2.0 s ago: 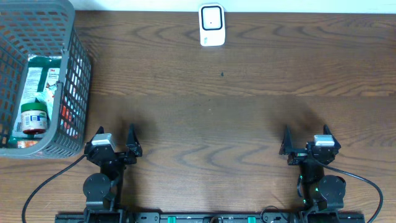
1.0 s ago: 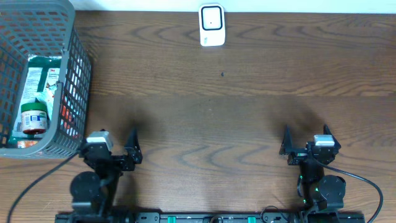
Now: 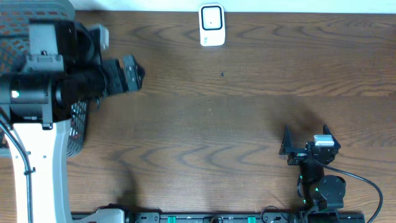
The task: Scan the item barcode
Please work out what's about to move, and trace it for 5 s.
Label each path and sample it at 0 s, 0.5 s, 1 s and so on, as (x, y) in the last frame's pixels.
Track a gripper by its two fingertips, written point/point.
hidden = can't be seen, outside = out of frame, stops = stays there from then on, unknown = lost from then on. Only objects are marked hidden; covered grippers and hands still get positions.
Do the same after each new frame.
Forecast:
white jar with green lid: hidden (34, 118) (34, 118) (34, 118) (34, 118) (35, 118) (35, 115) (35, 111) (36, 110) hidden (111, 53)
robot's left gripper: (106, 79)/(142, 70) (27, 59)/(64, 41) outside/(11, 66) (13, 109)/(44, 92) (13, 130)/(41, 110) (28, 136)/(49, 120) (30, 128)/(50, 111) (26, 122)/(48, 105) (32, 115)/(46, 106) outside/(0, 68) (42, 59)/(68, 47)

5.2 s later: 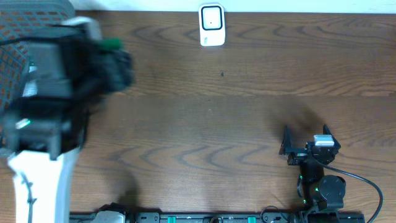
white jar with green lid: (111, 53) (169, 79) (227, 105) (262, 121) (262, 123) stops
robot's left gripper: (107, 67)/(132, 60) (204, 97)/(225, 99) (242, 116)/(261, 118) (250, 120)/(269, 121) (248, 123)/(272, 125) (248, 119)/(276, 122) (193, 77)/(226, 79) (16, 62)/(52, 35) (1, 96)/(30, 71) (33, 107)/(60, 90) (49, 114)/(71, 100)

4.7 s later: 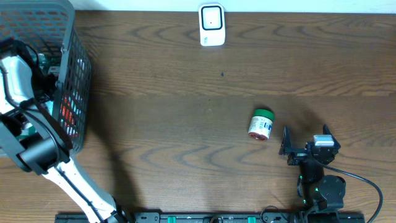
red stick sachet: (67, 113) (66, 114) (61, 114) (50, 104) (51, 105) (19, 69) (82, 70) (178, 104) (224, 124) (234, 135) (236, 141)
light teal packet: (49, 99) hidden hidden (45, 88) (45, 89) (11, 47) (69, 32) (176, 83) (225, 108) (234, 112) (236, 113)
robot's left gripper: (43, 112)/(69, 96) (56, 110)/(64, 105) (52, 103)/(58, 100) (38, 92)/(43, 88) (39, 95)/(45, 91) outside (53, 33)/(60, 28) (185, 82)/(192, 82) (226, 109)/(232, 110) (227, 111)/(248, 113) (212, 100)/(235, 100)

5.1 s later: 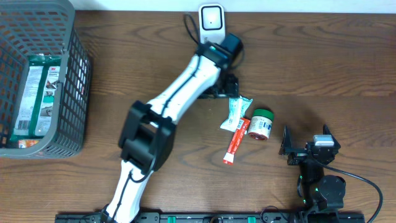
robot's left gripper: (207, 96)/(230, 95) (149, 56)/(177, 50) outside/(23, 48) (1, 72)/(30, 53) (33, 77)/(58, 64) (34, 76)/(62, 68) (56, 89)/(79, 83) (60, 87)/(82, 81) (55, 86)/(76, 81) (54, 84)/(76, 78) (60, 83)/(85, 78)

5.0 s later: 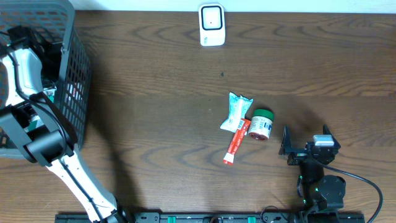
white and blue box: (72, 84) (71, 87) (71, 84) (71, 82) (71, 84) (69, 84) hidden hidden (108, 57) (199, 100) (220, 113)
robot's left gripper: (60, 83)/(85, 78) (60, 87)/(81, 84) (57, 80)/(75, 76) (18, 49)/(45, 41) (54, 84)/(82, 82) (63, 85)/(82, 87) (61, 76)/(72, 77) outside/(15, 11) (124, 62)/(137, 59) (194, 105)/(204, 105) (211, 110)/(226, 112)

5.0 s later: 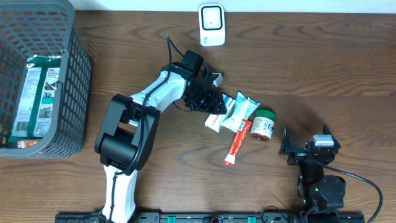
white and blue box: (220, 113) (220, 113) (217, 111) (215, 109) (213, 106) (218, 105) (234, 109) (243, 124) (247, 128) (240, 128) (240, 128)
robot's left gripper: (211, 110)/(226, 112) (207, 114)/(226, 120) (199, 111)/(216, 120) (194, 110)/(207, 116) (195, 113)/(206, 119) (199, 111)/(209, 112) (219, 119)/(228, 120) (226, 136)/(236, 138) (232, 137)/(243, 141) (230, 137)/(244, 141) (224, 134)/(237, 139)

